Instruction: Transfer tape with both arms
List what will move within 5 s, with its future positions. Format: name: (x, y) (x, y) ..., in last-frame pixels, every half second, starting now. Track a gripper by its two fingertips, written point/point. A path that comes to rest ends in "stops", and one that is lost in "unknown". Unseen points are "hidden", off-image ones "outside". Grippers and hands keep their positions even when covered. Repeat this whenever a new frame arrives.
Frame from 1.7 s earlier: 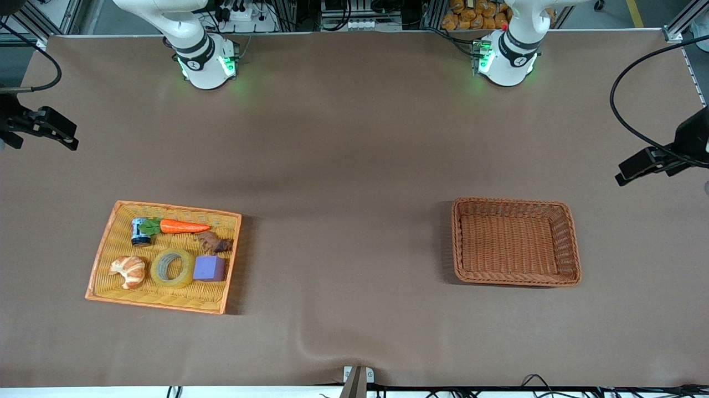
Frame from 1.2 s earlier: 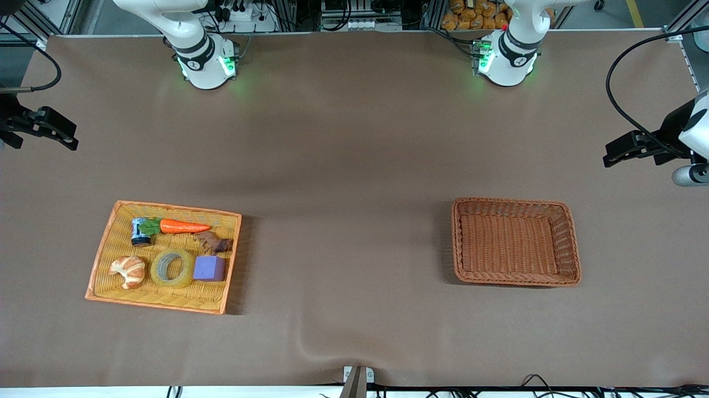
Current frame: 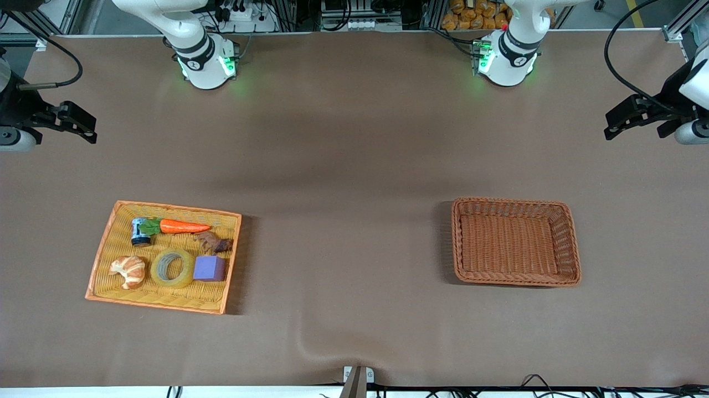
yellow tape roll: (173, 269) (173, 269) (173, 269) (173, 269) (173, 269) (173, 269) (172, 268) (168, 266) (183, 259) (247, 243) (308, 227)
robot's left gripper: (608, 137)/(657, 134) (605, 144)/(653, 142) (604, 146)/(652, 144) (600, 151)/(648, 150) (596, 152)/(645, 151) (597, 154)/(646, 153) (596, 154)/(645, 153) (592, 156)/(640, 156) (591, 157)/(639, 157) (550, 183)/(594, 185) (464, 217)/(502, 219)
robot's right gripper: (43, 140)/(93, 139) (79, 154)/(126, 150) (128, 196)/(166, 192) (128, 239)/(163, 237) (140, 262)/(171, 261) (144, 266)/(175, 266) (155, 269)/(166, 269) (146, 272)/(154, 271) (156, 263)/(164, 261) (214, 241)/(221, 240) (288, 224)/(295, 225)

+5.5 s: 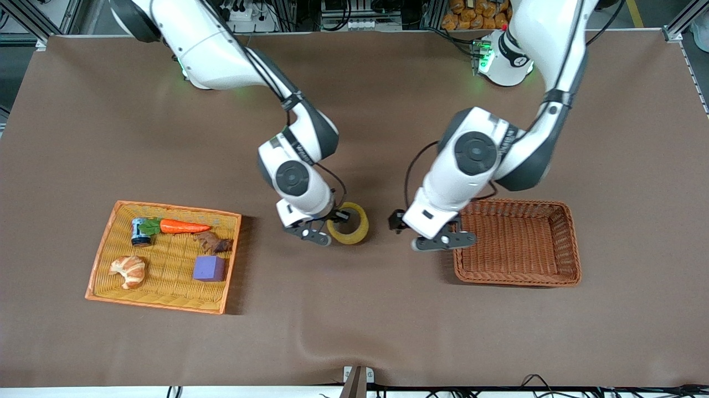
yellow tape roll: (348, 223) (357, 222) (357, 222) (357, 222) (357, 222) (364, 226) (424, 237) (489, 242) (518, 242) stops
robot's left gripper: (399, 231)/(434, 228) (376, 224)/(409, 219) (375, 224)/(407, 219) (357, 219)/(387, 215) (353, 215)/(378, 213) (370, 224)/(378, 224) (439, 244)/(447, 243) (509, 241)/(516, 240) (536, 241)/(546, 239) (569, 214)/(611, 207) (574, 154)/(620, 147)
robot's right gripper: (328, 217)/(335, 219) (332, 217)/(346, 223) (242, 237)/(272, 245) (167, 232)/(201, 232) (150, 235)/(184, 233) (111, 235)/(146, 231) (80, 206)/(121, 200) (48, 158)/(91, 158) (32, 140)/(76, 143) (29, 138)/(73, 142) (24, 139)/(69, 143)

